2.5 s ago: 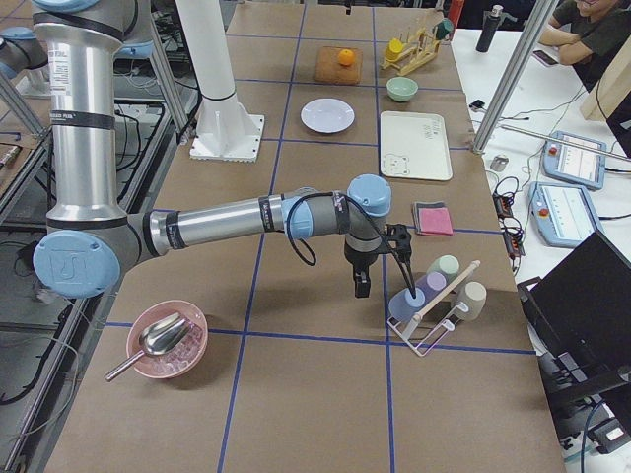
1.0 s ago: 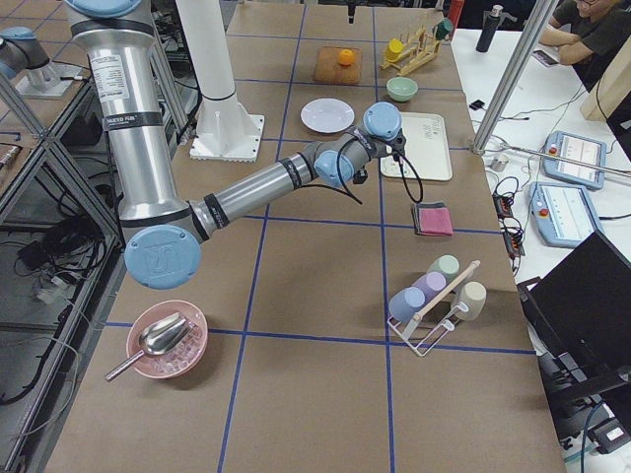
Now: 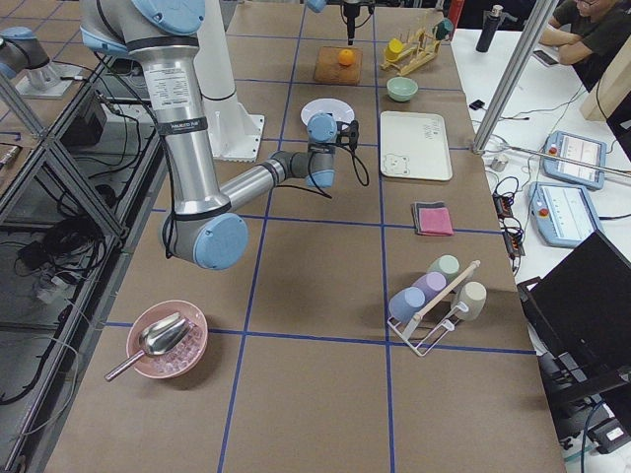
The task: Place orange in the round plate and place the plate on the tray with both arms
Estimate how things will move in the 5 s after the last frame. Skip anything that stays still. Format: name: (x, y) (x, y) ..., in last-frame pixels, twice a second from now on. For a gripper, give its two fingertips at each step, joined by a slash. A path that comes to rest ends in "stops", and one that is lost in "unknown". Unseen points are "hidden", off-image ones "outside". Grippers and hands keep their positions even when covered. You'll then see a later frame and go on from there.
orange: (345, 57) (345, 57) (345, 57) (345, 57) (346, 57) (346, 58) (347, 72) (336, 86) (327, 99) (328, 104) (329, 109)
robot's left gripper: (349, 35)/(349, 45) (350, 43)/(350, 53) (350, 51)/(351, 60) (348, 53)/(349, 62) (346, 56)/(348, 64) (349, 55)/(351, 63) (348, 70)/(352, 77) (337, 88)/(340, 96) (328, 98)/(331, 107) (329, 98)/(332, 108) (331, 94)/(334, 104)
robot's right gripper: (330, 126)/(329, 151) (325, 121)/(324, 146) (325, 120)/(323, 144) (324, 119)/(323, 143) (323, 118)/(322, 142) (326, 115)/(325, 137) (333, 110)/(332, 133) (332, 111)/(330, 132) (328, 113)/(326, 134) (325, 113)/(324, 134) (323, 112)/(322, 131)

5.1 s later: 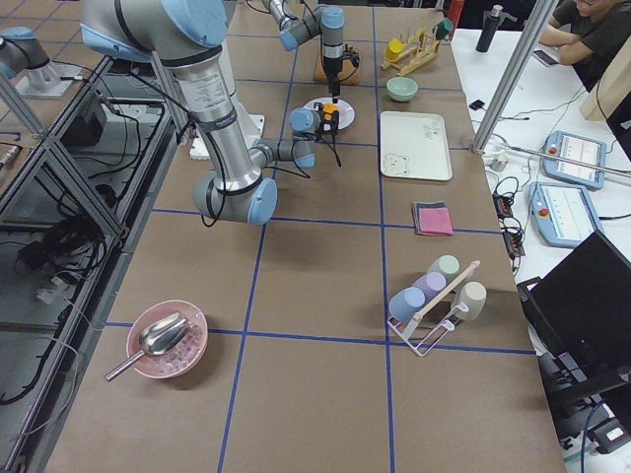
orange: (329, 109) (332, 103) (344, 93) (361, 93) (384, 107) (408, 122) (416, 130) (407, 132) hidden hidden hidden
round white plate: (327, 114) (330, 106) (342, 96) (358, 97) (379, 111) (400, 126) (410, 135) (409, 138) stops
robot's left gripper: (331, 93)/(335, 103) (339, 72)/(342, 81) (349, 50)/(349, 57) (355, 35)/(352, 44) (357, 30)/(353, 39) (357, 30)/(353, 39) (356, 30)/(353, 39) (357, 29)/(354, 38) (359, 27)/(355, 36) (358, 20)/(354, 30) (353, 12)/(348, 21)
robot's right gripper: (323, 112)/(322, 130) (324, 111)/(323, 114) (333, 100)/(333, 101) (363, 92)/(363, 93) (393, 111)/(393, 111) (398, 123)/(398, 124) (399, 127)/(395, 133) (390, 128)/(382, 148) (377, 134)/(376, 154) (401, 154)/(405, 177) (400, 208)/(405, 236)

